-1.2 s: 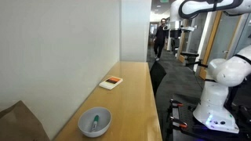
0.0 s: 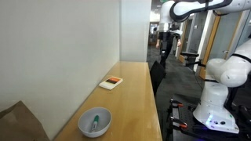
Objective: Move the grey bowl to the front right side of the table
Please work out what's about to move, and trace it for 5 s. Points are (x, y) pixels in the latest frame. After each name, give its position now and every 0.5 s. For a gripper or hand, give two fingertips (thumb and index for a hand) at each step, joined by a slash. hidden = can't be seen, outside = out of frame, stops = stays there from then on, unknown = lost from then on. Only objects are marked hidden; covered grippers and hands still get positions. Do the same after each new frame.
grey bowl: (95, 122) (95, 122) (95, 122) (95, 122) (95, 122) (97, 119) (100, 115) (103, 111) (111, 97) (128, 89) (136, 92)
green-capped marker: (95, 123) (95, 123) (95, 123) (95, 123) (95, 123) (97, 120) (100, 116) (103, 112) (111, 98) (127, 89) (135, 92)
human hand on the left: (158, 47)/(157, 48) (173, 50)/(171, 52) (190, 54)/(188, 55) outside outside outside outside outside outside outside outside
gripper: (161, 55)/(162, 56) (141, 69)/(139, 72) (132, 87)/(128, 91) (121, 98)/(115, 102) (114, 105)/(107, 109) (109, 108)/(104, 111) (106, 108)/(105, 108) (108, 104)/(107, 104) (114, 89)/(114, 89) (130, 82)/(130, 82) (138, 85)/(138, 85)

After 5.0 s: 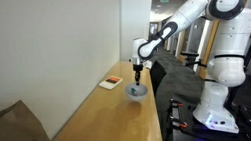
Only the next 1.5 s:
grey bowl: (136, 92) (139, 96) (139, 98) (139, 98)
green-capped marker: (135, 92) (138, 96) (138, 98) (138, 99)
gripper: (138, 85)/(138, 85) (140, 89)/(140, 89) (139, 87)/(138, 89) (143, 80)/(144, 84)

